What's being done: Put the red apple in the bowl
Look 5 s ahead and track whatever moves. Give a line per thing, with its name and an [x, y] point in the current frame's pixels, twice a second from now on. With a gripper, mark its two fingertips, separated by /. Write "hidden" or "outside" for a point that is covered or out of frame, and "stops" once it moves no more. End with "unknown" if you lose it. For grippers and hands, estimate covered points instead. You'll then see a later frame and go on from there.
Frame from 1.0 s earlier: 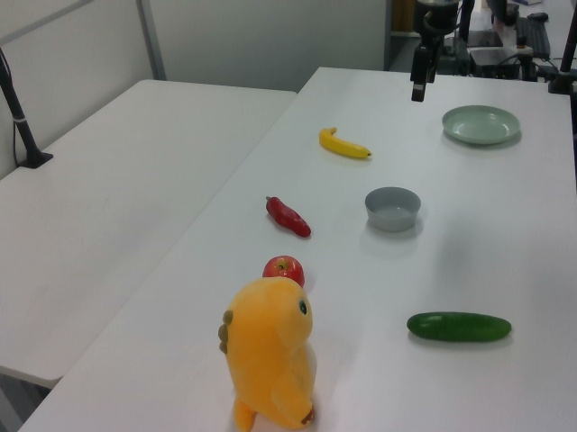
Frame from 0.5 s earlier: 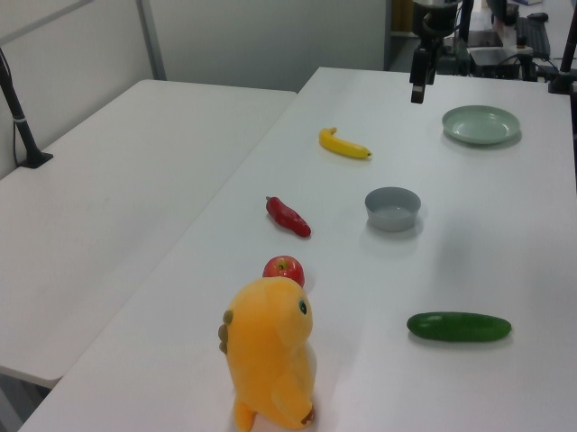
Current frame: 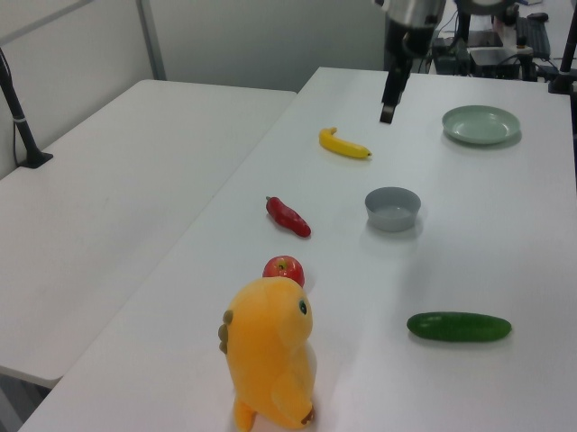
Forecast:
red apple: [283, 275] [283, 275] [283, 275] [283, 275] [283, 275] [283, 275] [283, 275] [283, 275] [279, 264] [297, 220] [345, 181]
gripper: [393, 103]/[385, 121] [357, 153]/[347, 172] [326, 192]/[312, 212] [303, 218]/[289, 239] [289, 238]/[276, 262] [286, 242]/[274, 266] [284, 248]/[273, 275] [282, 258]/[274, 280] [279, 255]/[272, 275] [286, 199]/[277, 217] [343, 166]/[334, 184]

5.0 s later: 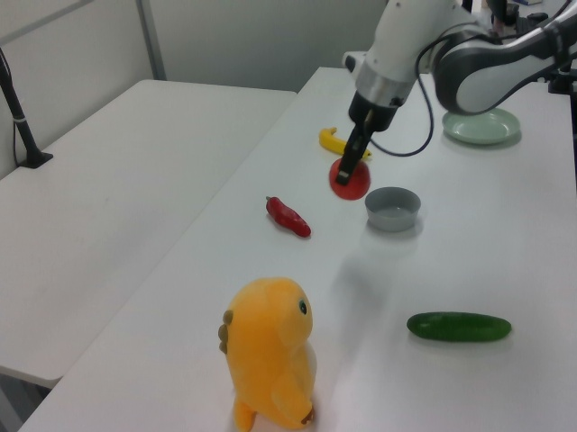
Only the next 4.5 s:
red apple: [349, 178] [375, 167] [381, 166] [390, 181] [395, 193] [394, 202] stops
gripper: [347, 163]/[338, 182] [375, 151]/[365, 169] [380, 151]/[370, 168] [391, 166]/[381, 184] [395, 179]/[386, 197] [394, 170]/[382, 194] [392, 166]/[379, 190] [409, 145]/[395, 170] [429, 111]/[411, 129] [426, 102]/[407, 117]

